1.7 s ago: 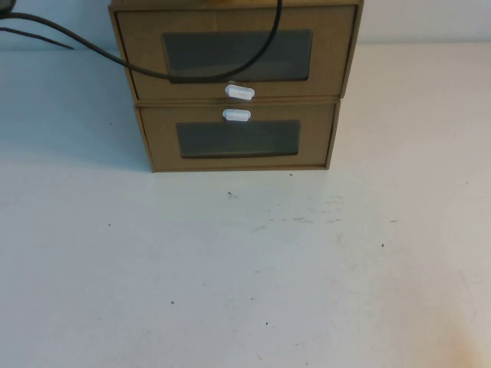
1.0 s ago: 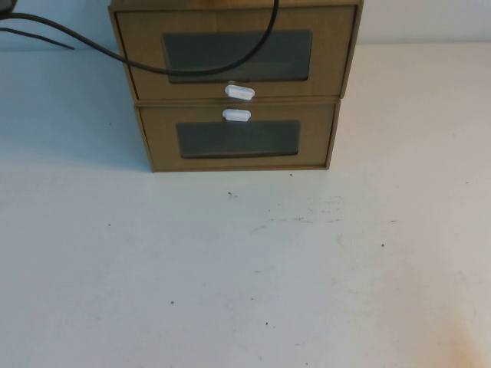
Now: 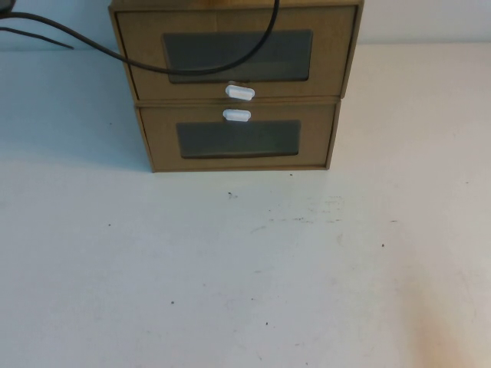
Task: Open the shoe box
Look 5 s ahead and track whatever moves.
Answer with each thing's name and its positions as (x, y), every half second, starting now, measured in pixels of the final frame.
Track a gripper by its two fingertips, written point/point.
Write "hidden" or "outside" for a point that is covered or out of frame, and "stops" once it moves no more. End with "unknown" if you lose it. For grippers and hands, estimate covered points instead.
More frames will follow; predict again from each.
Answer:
brown cardboard shoe box drawer with window: (236, 54) (236, 54) (236, 54) (238, 56) (239, 57) (240, 60) (240, 64) stops
left gripper: outside outside outside (221, 0)/(217, 2) (222, 0)/(219, 2) (227, 0)/(223, 4) (232, 1)/(228, 7) stops
right gripper: outside outside (395, 219)/(394, 204) (332, 190)/(338, 174) (267, 159)/(282, 139) (239, 141)/(255, 120) (230, 130)/(242, 112) (235, 121)/(245, 102) (238, 114)/(246, 96) (239, 110)/(245, 95) (240, 107)/(245, 95)

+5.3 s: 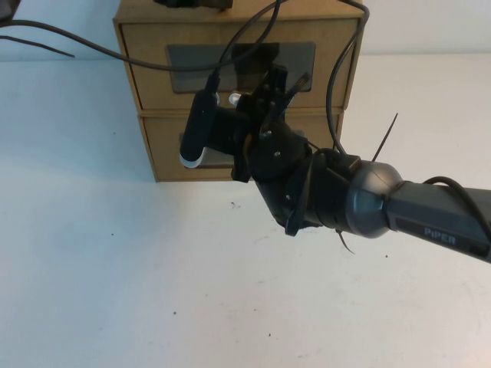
brown cardboard shoe box drawer with window: (240, 65) (240, 66) (239, 74) (235, 93) (231, 110) (231, 118) stops
right gripper: (240, 107)/(245, 95) (239, 110)/(243, 99) (234, 126)/(239, 114) (231, 172)/(235, 160) (228, 212)/(233, 201) (228, 227)/(234, 215) (226, 233)/(234, 215) outside outside outside outside

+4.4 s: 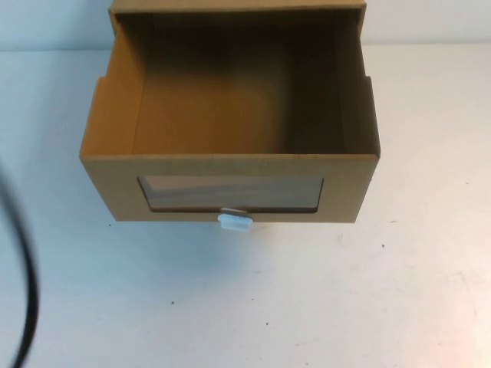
left gripper: outside outside (11, 311)/(25, 316) (17, 317)/(30, 322) (24, 324)/(36, 329) (24, 324)/(36, 329) (24, 324)/(36, 329) (24, 324)/(36, 329) (24, 324)/(36, 329) (24, 324)/(36, 329) (19, 326)/(31, 331)
right gripper: outside outside (473, 113)/(473, 94) (465, 119)/(465, 100) (458, 124)/(456, 106) outside outside outside outside outside outside

